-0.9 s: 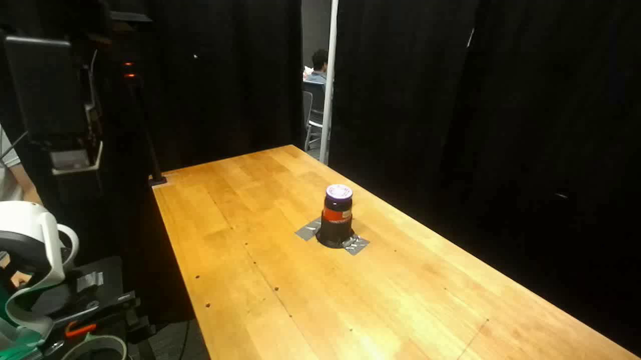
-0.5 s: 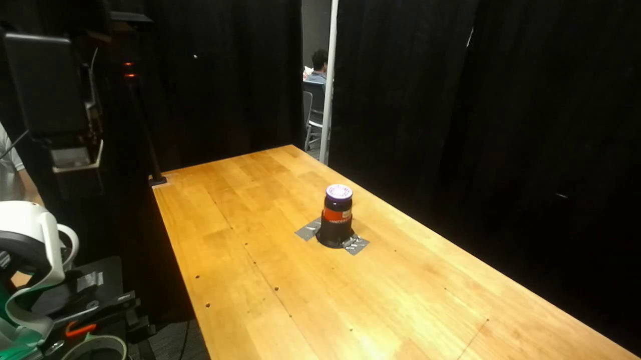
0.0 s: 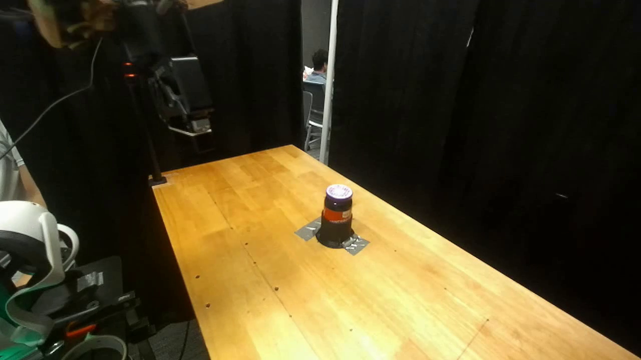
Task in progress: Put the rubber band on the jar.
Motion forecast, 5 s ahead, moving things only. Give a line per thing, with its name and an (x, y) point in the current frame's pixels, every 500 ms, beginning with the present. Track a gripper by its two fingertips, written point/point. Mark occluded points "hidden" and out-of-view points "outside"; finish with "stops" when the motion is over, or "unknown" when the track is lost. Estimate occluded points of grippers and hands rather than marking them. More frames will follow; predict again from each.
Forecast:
thin pale rubber band: (189, 130) (254, 136) (311, 152) (336, 170) (346, 183) (349, 193) (344, 199) (336, 203) (329, 207) stops
gripper: (205, 151)/(186, 148) (271, 149)/(249, 147) (325, 166)/(303, 161) (348, 184)/(326, 175) (358, 197)/(337, 186) (361, 209)/(341, 196) (352, 213)/(331, 200) (342, 217)/(320, 202) (326, 224)/(313, 214) (320, 214)/(317, 212) (321, 216)/(318, 214)

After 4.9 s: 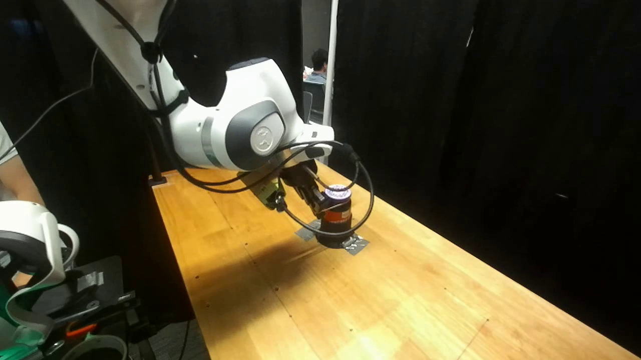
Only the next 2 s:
gripper: (320, 216)/(317, 214) (325, 210)/(322, 207) (310, 207)/(307, 204) (312, 198)/(309, 195) (306, 199)/(304, 196)

